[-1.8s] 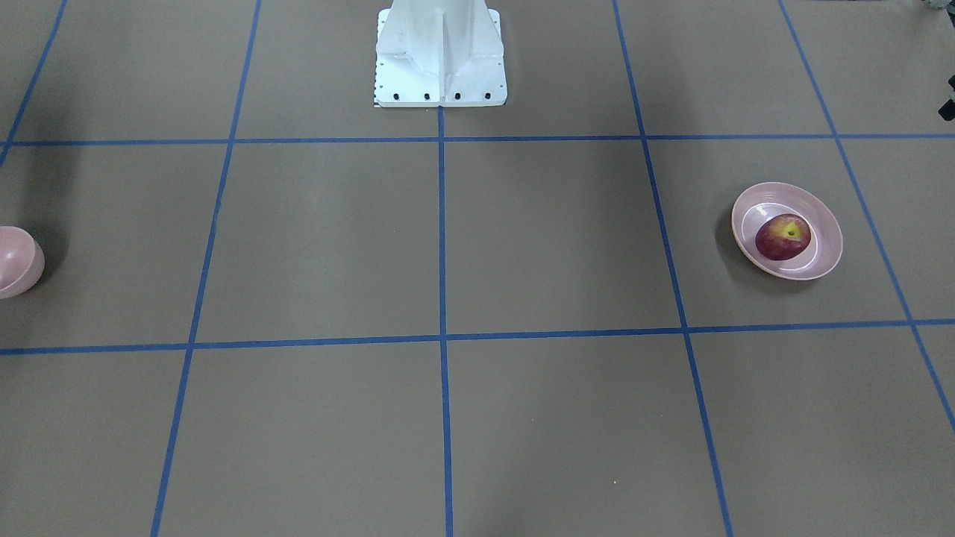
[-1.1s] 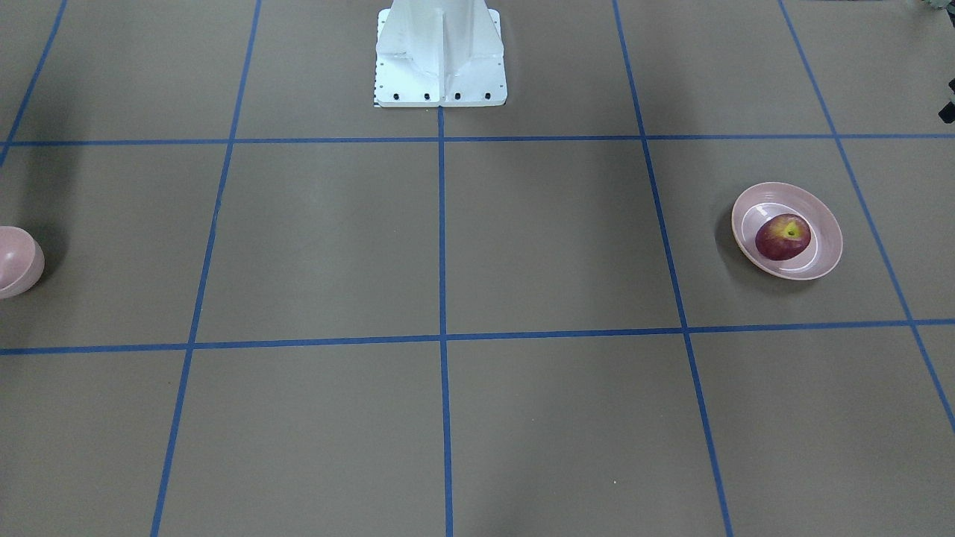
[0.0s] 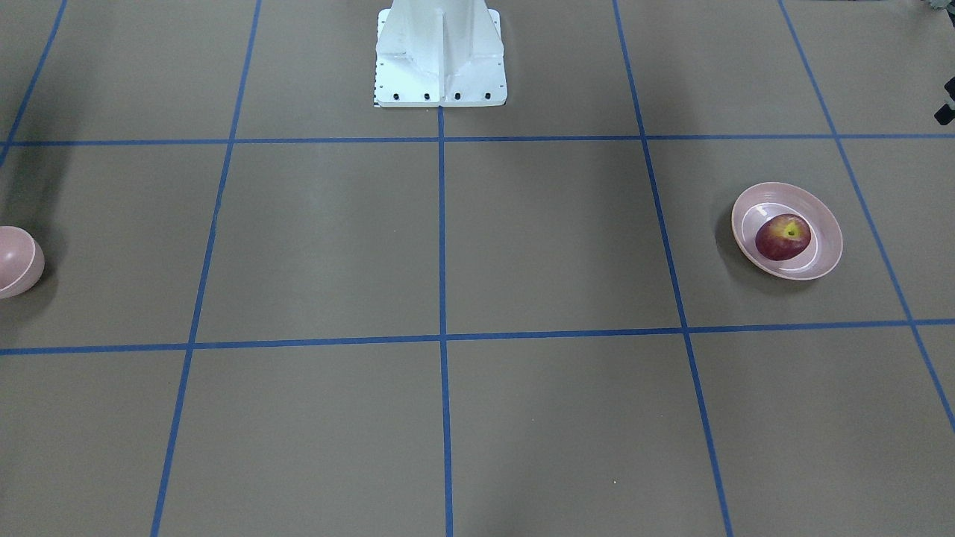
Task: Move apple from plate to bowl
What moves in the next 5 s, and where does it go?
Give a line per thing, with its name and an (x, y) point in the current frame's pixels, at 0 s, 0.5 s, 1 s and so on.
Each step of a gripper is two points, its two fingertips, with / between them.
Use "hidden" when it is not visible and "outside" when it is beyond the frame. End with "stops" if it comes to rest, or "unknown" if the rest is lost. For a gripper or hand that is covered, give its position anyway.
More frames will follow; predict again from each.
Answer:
red apple: (783, 236) (783, 236) (783, 236) (783, 236) (783, 236) (783, 236) (783, 236) (783, 236) (783, 236) (783, 236) (758, 237)
small pink bowl: (3, 263) (3, 263) (3, 263) (13, 263) (57, 266) (101, 269) (188, 255) (292, 233) (322, 227) (338, 224) (366, 229)
robot's left gripper: outside/(935, 120) outside/(935, 121) outside/(936, 122) outside/(910, 135) (898, 165)/(845, 164) (860, 202)/(805, 199) (830, 231)/(778, 225) (809, 240)/(758, 235) (815, 245)/(764, 239) (812, 245)/(761, 241) (800, 244)/(756, 241)
robot's right gripper: outside outside outside outside outside (48, 279)/(46, 280) (182, 256)/(179, 256) (273, 234)/(271, 235) (289, 231)/(286, 232) (293, 230)/(290, 231) (348, 227)/(345, 227)

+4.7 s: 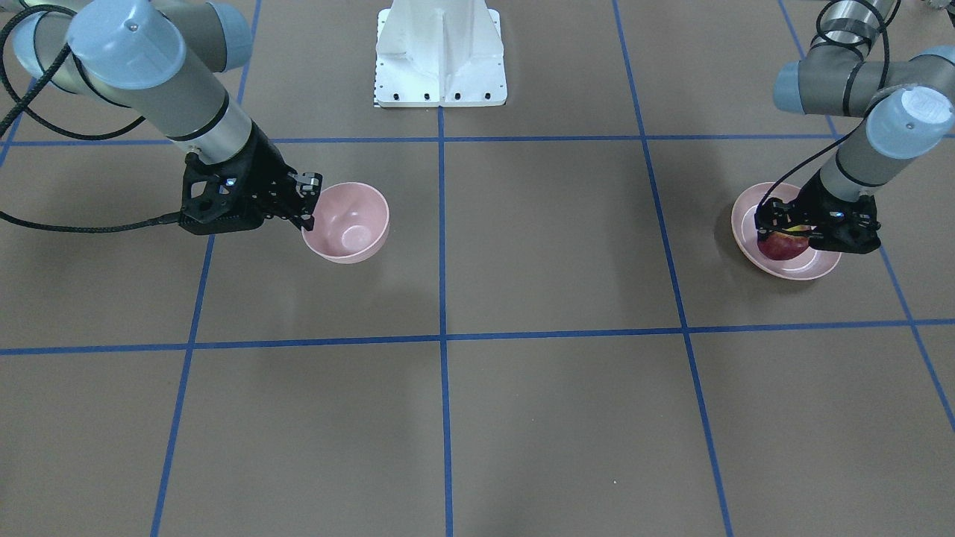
red apple: (783, 236) (737, 238) (690, 241) (638, 243) (565, 244) (492, 245) (451, 262) (443, 266) stops
small pink bowl: (346, 222) (382, 235) (418, 247) (446, 257) (444, 261) stops
robot's left gripper: (807, 245)/(759, 241) (784, 239)/(743, 234) (744, 237)/(701, 234) (654, 241)/(609, 242) (562, 236)/(515, 238) (515, 244)/(466, 247) (475, 264)/(427, 266) (465, 272)/(418, 273) (462, 267)/(416, 269) (466, 267)/(415, 269) (472, 260)/(416, 261)
robot's right gripper: (310, 228)/(308, 228) (383, 229)/(381, 229) (414, 249)/(411, 248) (412, 257)/(409, 257) (419, 257)/(393, 256) (345, 240)/(292, 238) (266, 235)/(211, 237) (263, 237)/(207, 239) (263, 239)/(208, 241) (261, 240)/(206, 242) (253, 243)/(198, 244)

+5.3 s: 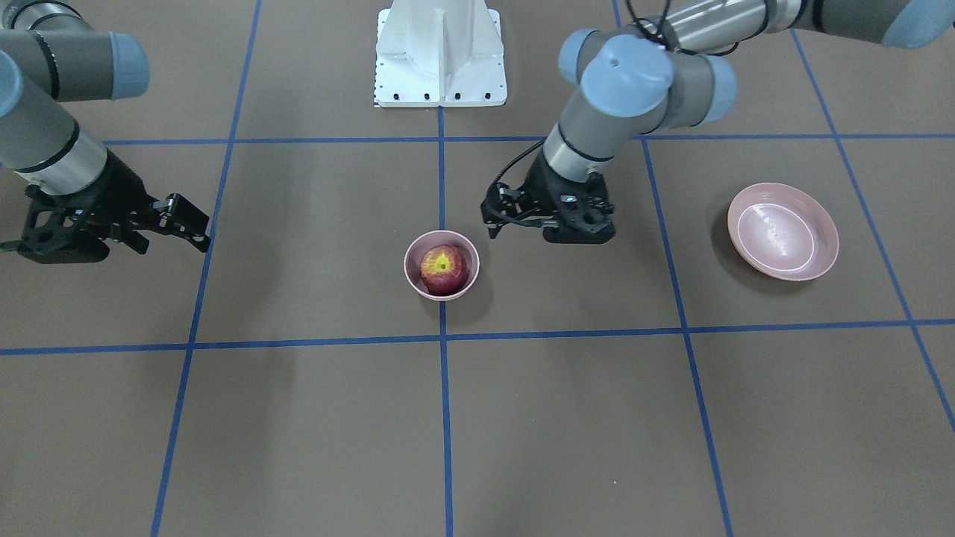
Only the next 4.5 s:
robot's left gripper: (543, 240)/(490, 238) (747, 205)/(693, 194) (934, 205)/(875, 189) outside/(950, 193) outside outside outside outside outside outside
robot's right gripper: (209, 248)/(152, 249) (57, 239)/outside outside outside outside outside outside outside stops

